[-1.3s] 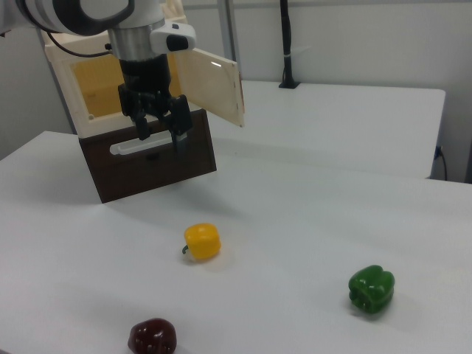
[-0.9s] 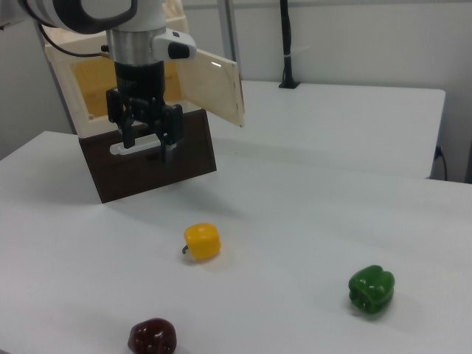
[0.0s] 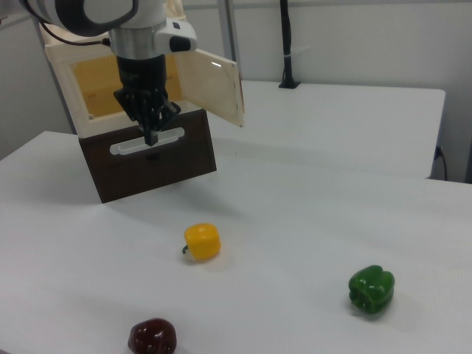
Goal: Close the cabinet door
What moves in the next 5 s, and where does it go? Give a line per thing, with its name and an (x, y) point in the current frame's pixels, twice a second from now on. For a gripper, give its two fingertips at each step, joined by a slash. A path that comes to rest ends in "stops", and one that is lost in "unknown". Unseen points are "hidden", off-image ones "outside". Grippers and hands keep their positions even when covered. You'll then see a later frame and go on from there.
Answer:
cream cabinet door: (209, 83) (209, 83) (209, 83) (209, 83) (208, 84) (199, 88) (174, 91) (154, 91) (144, 87) (134, 83) (132, 82)
gripper: (153, 144)/(152, 144) (192, 91)/(192, 91) (239, 57)/(239, 57) (257, 59)/(257, 59) (258, 67)/(258, 66) (232, 82)/(232, 82) (195, 102)/(194, 101) (169, 104)/(167, 102) (132, 99)/(130, 97) (120, 89)/(119, 88) (117, 84)/(115, 82)

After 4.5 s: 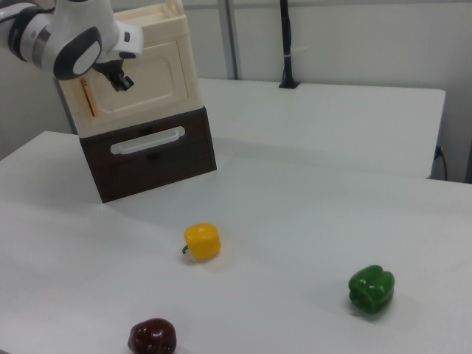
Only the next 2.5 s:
gripper: (120, 88)/(118, 87) (116, 83)/(114, 81) (115, 83)/(114, 82) (129, 117)/(127, 116) (150, 142)/(144, 139) (171, 147)/(149, 138)

